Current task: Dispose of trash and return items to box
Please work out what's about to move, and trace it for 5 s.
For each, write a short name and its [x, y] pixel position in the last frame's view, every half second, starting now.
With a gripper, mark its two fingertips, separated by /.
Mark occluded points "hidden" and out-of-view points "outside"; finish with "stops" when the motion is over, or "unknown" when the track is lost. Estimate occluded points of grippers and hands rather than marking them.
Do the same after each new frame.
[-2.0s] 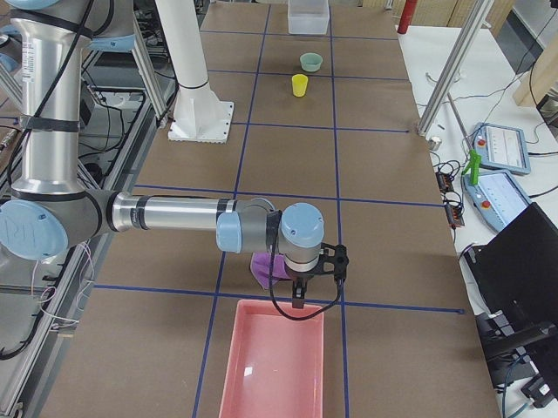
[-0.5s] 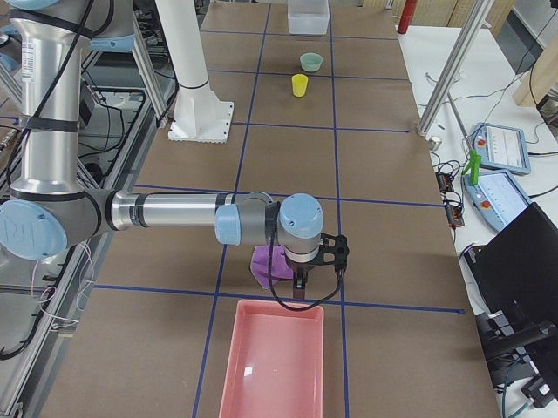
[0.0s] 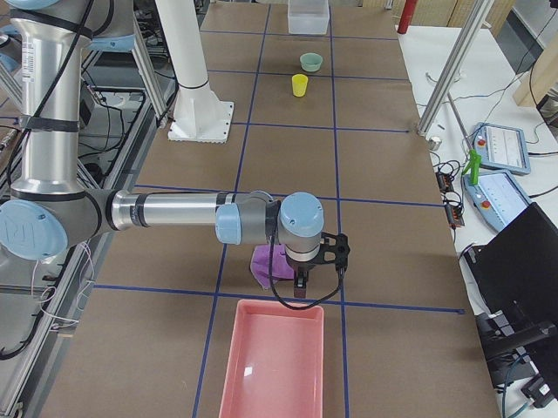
pale green bowl: [311, 62] [311, 62] [311, 62] [311, 62] [311, 62] [313, 62] [317, 57] [323, 36] [324, 17] [318, 2] [313, 4]
robot's left gripper: outside/[328, 3] outside/[335, 2] [338, 8]/[341, 14] [324, 36]/[325, 43] [314, 53]/[315, 60] [313, 58]/[314, 63] [312, 62]/[312, 62] [319, 41]/[319, 41] [322, 13]/[322, 14] [312, 2]/[312, 2] [306, 5]/[306, 5]

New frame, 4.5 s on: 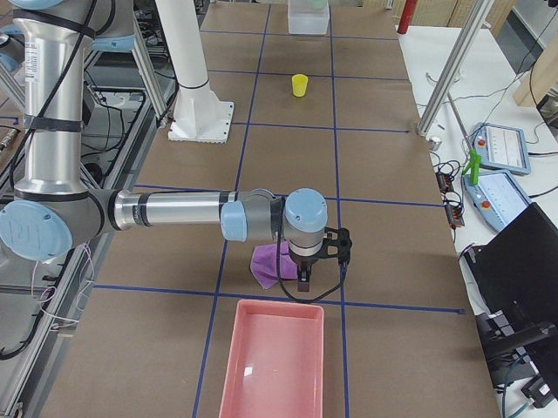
pale green bowl: [318, 2] [313, 4] [308, 5] [308, 7] [312, 8] [311, 11] [307, 15] [306, 17] stops
robot's left gripper: [312, 2]/[312, 2] [306, 5]/[306, 5] [304, 7]/[304, 7] [305, 9]/[305, 9] [310, 8]/[310, 8] [311, 11]/[311, 11] [304, 15]/[304, 16] [303, 13]/[304, 17] [310, 6]/[312, 11] outside outside/[325, 3]

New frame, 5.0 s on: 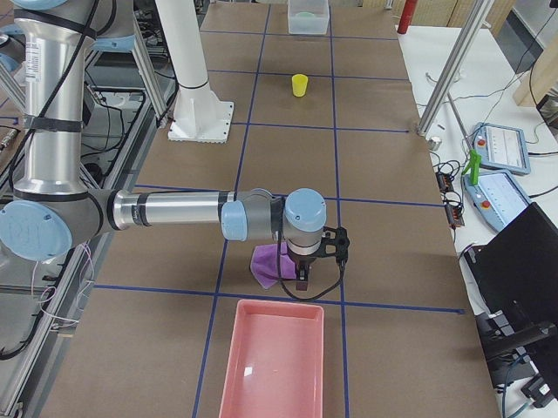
yellow cup: [300, 85] [300, 85] [300, 85] [300, 85] [300, 85] [302, 77] [308, 54] [316, 30] [324, 9] [329, 0] [329, 0]
robot's left gripper: outside/[325, 5] [317, 30]/[323, 36] [302, 58]/[307, 65] [294, 71]/[298, 80] [294, 77]/[298, 84] [297, 83]/[297, 84] [302, 64]/[302, 64] [313, 29]/[313, 29] [322, 1]/[322, 1] outside outside

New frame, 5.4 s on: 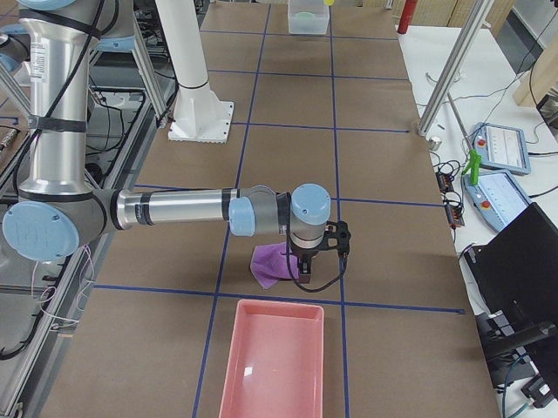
yellow cup: [329, 0] [327, 1] [325, 3] [323, 4] [321, 5] [319, 6] stops
robot's left gripper: outside [322, 2]/[322, 3] [323, 2]/[323, 3] [322, 3]/[322, 3] [318, 6]/[318, 6] [317, 6]/[317, 7] [318, 4]/[316, 9] outside/[322, 6] outside outside outside
robot's right gripper: [302, 248]/[303, 278] [302, 248]/[303, 277] [302, 247]/[303, 277] [302, 248]/[303, 277] [301, 248]/[302, 278] [301, 249]/[301, 278] [301, 248]/[301, 277] [300, 247]/[301, 276] [301, 246]/[303, 275] [303, 234]/[302, 262] [291, 235]/[293, 260]

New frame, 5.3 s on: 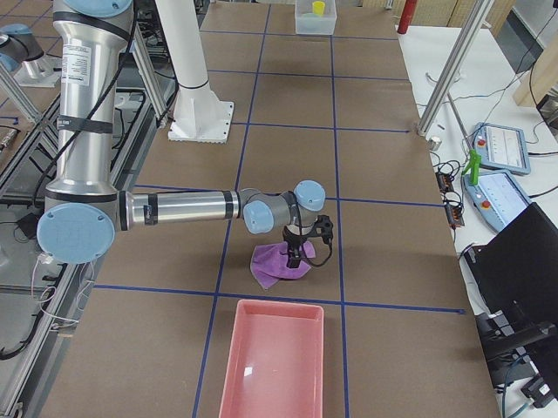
purple cloth: [280, 263] [285, 257] [289, 251] [295, 253] [302, 262] [293, 299] [276, 349] [273, 367] stops
robot's left gripper: outside outside outside outside outside outside outside outside outside outside outside/[322, 1]
robot's right gripper: [287, 243]/[290, 266] [285, 252]/[289, 274] [292, 250]/[292, 253] [304, 230]/[304, 232] [301, 266]/[301, 268] [284, 329]/[285, 331] [272, 349]/[272, 351] [279, 342]/[280, 356] [308, 304]/[312, 340] [318, 259]/[318, 293] [302, 259]/[300, 291]

